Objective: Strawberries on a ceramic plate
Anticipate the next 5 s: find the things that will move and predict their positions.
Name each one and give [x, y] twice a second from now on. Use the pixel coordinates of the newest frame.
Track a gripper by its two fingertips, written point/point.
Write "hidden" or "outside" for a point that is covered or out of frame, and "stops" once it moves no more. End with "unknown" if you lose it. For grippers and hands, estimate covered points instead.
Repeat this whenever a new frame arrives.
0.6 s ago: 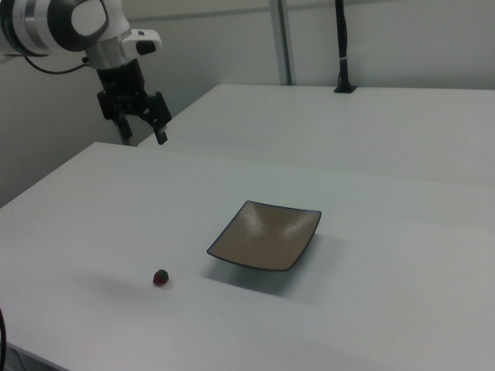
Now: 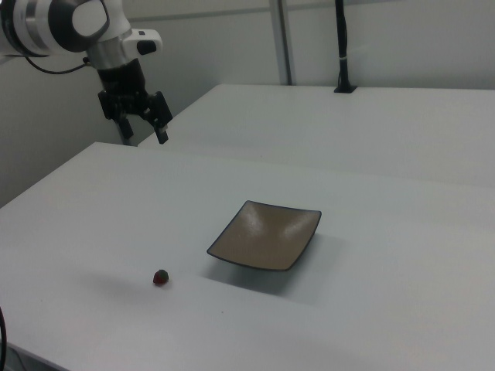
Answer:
red strawberry: [161, 277] [161, 277] [161, 277] [161, 277] [161, 277] [161, 277] [161, 277] [161, 277] [161, 277] [159, 277] [160, 256]
gripper: [164, 142]/[132, 138] [167, 143]/[129, 145] [170, 157]/[128, 166] [166, 183]/[125, 192] [153, 210]/[112, 219] [160, 239]/[121, 250] [170, 256]/[133, 271] [169, 264]/[140, 277] [168, 269]/[146, 279] [167, 274]/[153, 282] [166, 274]/[153, 281]

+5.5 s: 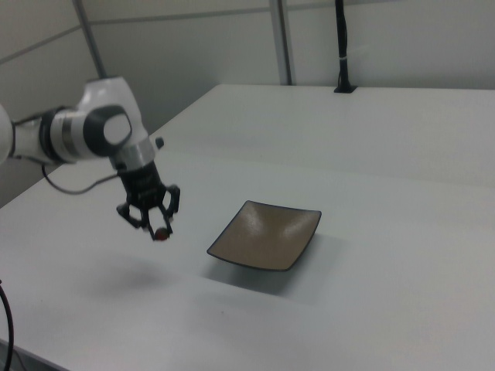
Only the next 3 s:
red strawberry: [161, 234] [194, 230] [228, 225] [261, 221] [262, 226] [264, 230] [265, 234]
gripper: [170, 237]/[156, 243] [196, 188]/[181, 193] [244, 200]/[230, 205] [268, 220]/[254, 224] [275, 228]/[259, 233] [274, 197]/[238, 206] [192, 151]/[155, 153]

